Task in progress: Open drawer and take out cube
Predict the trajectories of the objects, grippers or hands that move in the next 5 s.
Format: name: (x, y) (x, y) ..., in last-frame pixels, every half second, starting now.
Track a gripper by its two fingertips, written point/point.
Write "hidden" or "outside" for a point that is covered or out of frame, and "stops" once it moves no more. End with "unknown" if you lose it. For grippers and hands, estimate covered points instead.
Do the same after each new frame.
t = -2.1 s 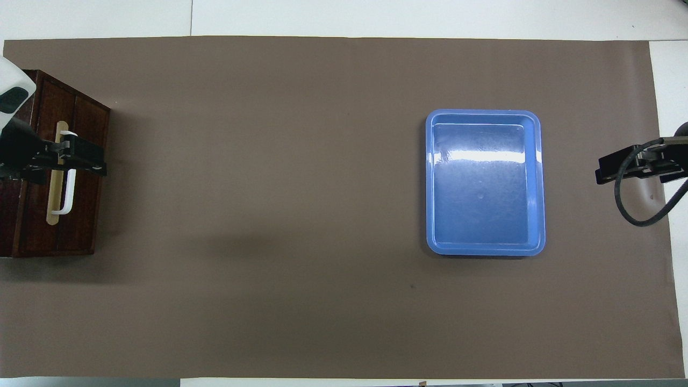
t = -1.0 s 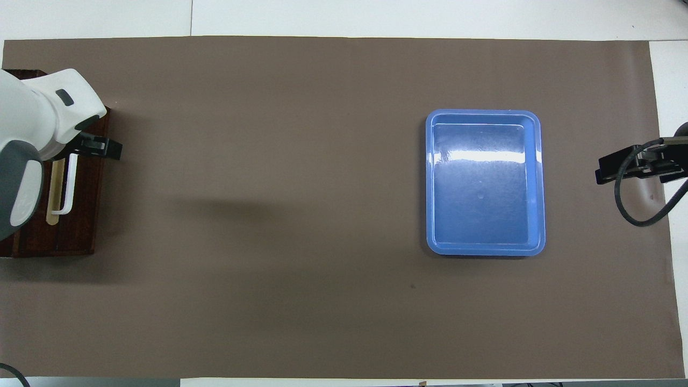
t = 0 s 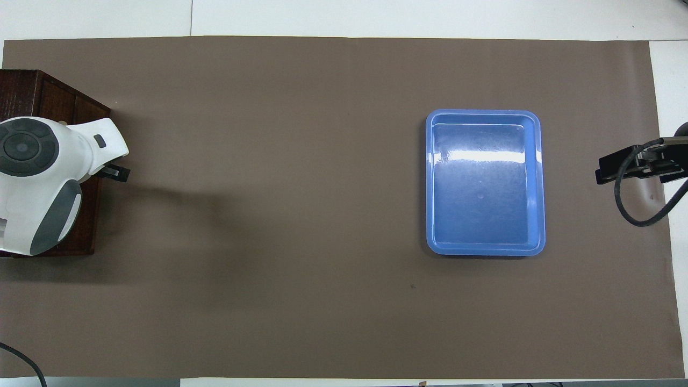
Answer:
wooden drawer with white handle: (26, 167) (28, 167) (51, 167) (75, 169) stops
robot's left gripper: (118, 171)/(71, 157) (120, 175)/(74, 161) (161, 173)/(117, 158) (183, 175)/(139, 164) (184, 174)/(140, 164) (187, 165)/(140, 158) (114, 151)/(58, 155) (76, 159)/(23, 179) (49, 146)/(28, 192) (45, 163)/(47, 209) (55, 168)/(57, 212)

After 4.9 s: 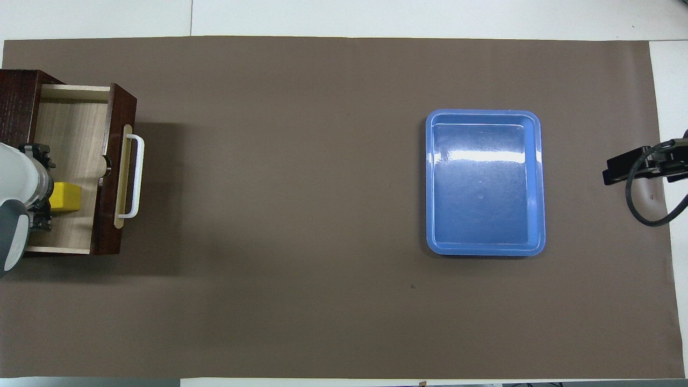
yellow cube: (59, 197) (59, 197) (52, 193) (45, 169) (110, 162) (194, 151) (280, 168) (289, 168) (301, 170) (317, 173) (333, 176)
robot's left gripper: (53, 167)/(54, 212) (67, 175)/(69, 218) (63, 183)/(65, 208) (37, 150)/(42, 179) (125, 149)/(128, 180) (198, 136)/(204, 167) (294, 153)/(298, 184) (292, 155)/(301, 184) (309, 158)/(320, 182) (326, 161)/(338, 185) (328, 164)/(341, 187)
robot's right gripper: (668, 174)/(609, 177) (668, 175)/(608, 177) (668, 175)/(608, 178) (668, 175)/(608, 178) (664, 175)/(605, 177) (617, 183)/(565, 173) (526, 190)/(484, 163) (453, 199)/(423, 162) (443, 204)/(414, 166) (435, 206)/(407, 168) (415, 204)/(390, 165)

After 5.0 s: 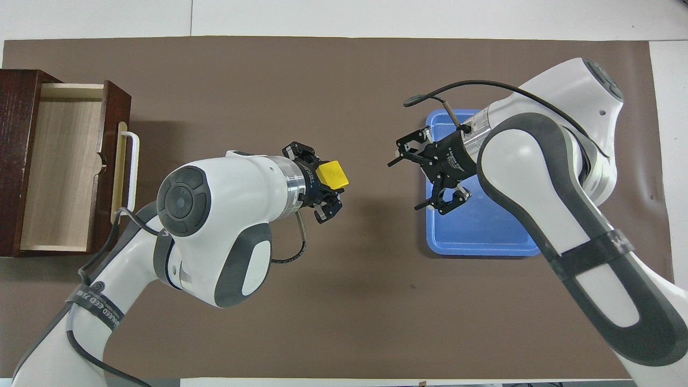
robot's right gripper: (417, 205)/(392, 166) (383, 187)/(359, 148) (372, 192)/(347, 154) (363, 197)/(338, 159) (365, 199)/(339, 160) (366, 199)/(341, 162) (362, 196)/(340, 163) (357, 193)/(340, 164) stops

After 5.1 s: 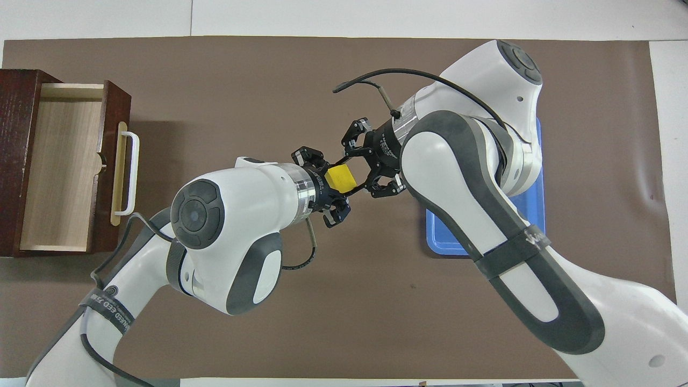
wooden drawer with white handle: (73, 167) (73, 167) (73, 167) (73, 167) (73, 167) (73, 167) (73, 167) (73, 167) (62, 167) (37, 167) (27, 167)
yellow cube: (340, 178) (341, 177) (358, 165) (405, 130) (456, 135) (484, 177) (481, 196) (486, 196) stops
robot's left gripper: (336, 167)/(348, 190) (329, 159)/(348, 196) (315, 158)/(334, 198) (223, 129)/(242, 172) (135, 126)/(123, 176) (130, 177)/(80, 200) (140, 170)/(89, 186) (160, 143)/(141, 184) (112, 140)/(99, 182) (77, 140)/(64, 183) (60, 141)/(48, 184)
robot's right gripper: (355, 188)/(341, 165) (357, 186)/(343, 163) (365, 179)/(352, 155) (423, 140)/(418, 113) (468, 148)/(465, 123) (495, 186)/(490, 163) (492, 204)/(486, 182) (496, 203)/(492, 182) (493, 203)/(490, 182) (493, 205)/(490, 182) (498, 212)/(492, 175)

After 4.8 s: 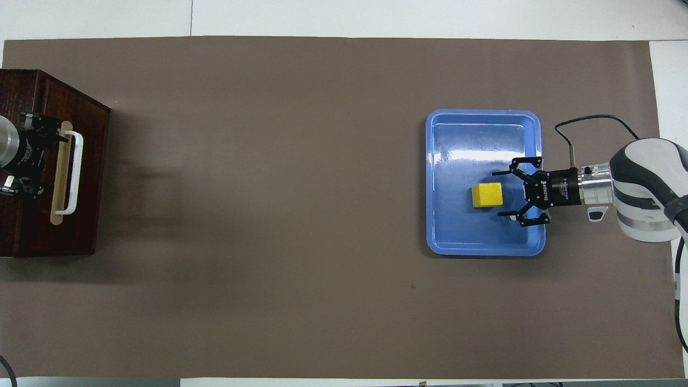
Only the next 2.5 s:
robot's left gripper: (64, 141)/(52, 184) (60, 142)/(48, 185) (77, 140)/(51, 183) (94, 170)/(41, 192) (103, 185)/(49, 195) (92, 180)/(36, 189)
robot's right gripper: (497, 212)/(492, 176) (500, 210)/(493, 173) (525, 194)/(500, 157) (589, 175)/(543, 157) (651, 160)/(591, 166) (658, 163)/(599, 171)

